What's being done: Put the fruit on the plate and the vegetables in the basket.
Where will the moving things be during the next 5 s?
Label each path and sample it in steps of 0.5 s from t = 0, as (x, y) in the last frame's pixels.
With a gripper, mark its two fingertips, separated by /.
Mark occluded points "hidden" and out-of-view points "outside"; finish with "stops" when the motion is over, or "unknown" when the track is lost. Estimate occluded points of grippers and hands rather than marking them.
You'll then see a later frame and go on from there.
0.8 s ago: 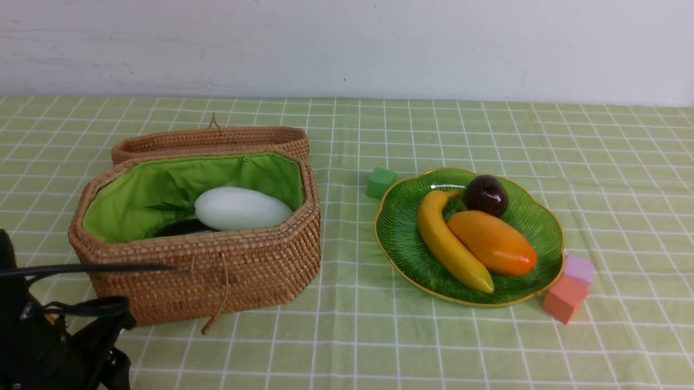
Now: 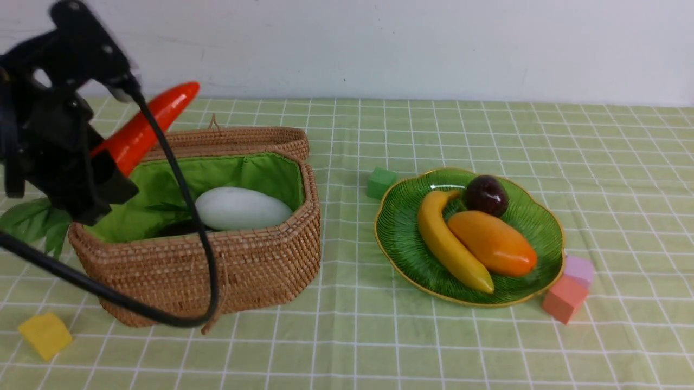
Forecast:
orange carrot with green leaves: (111, 157) (154, 178) (188, 194) stops
robot's left gripper: (109, 161)/(130, 194) (183, 161)/(191, 195) (148, 171)/(176, 219) outside/(9, 223) outside outside outside outside outside stops

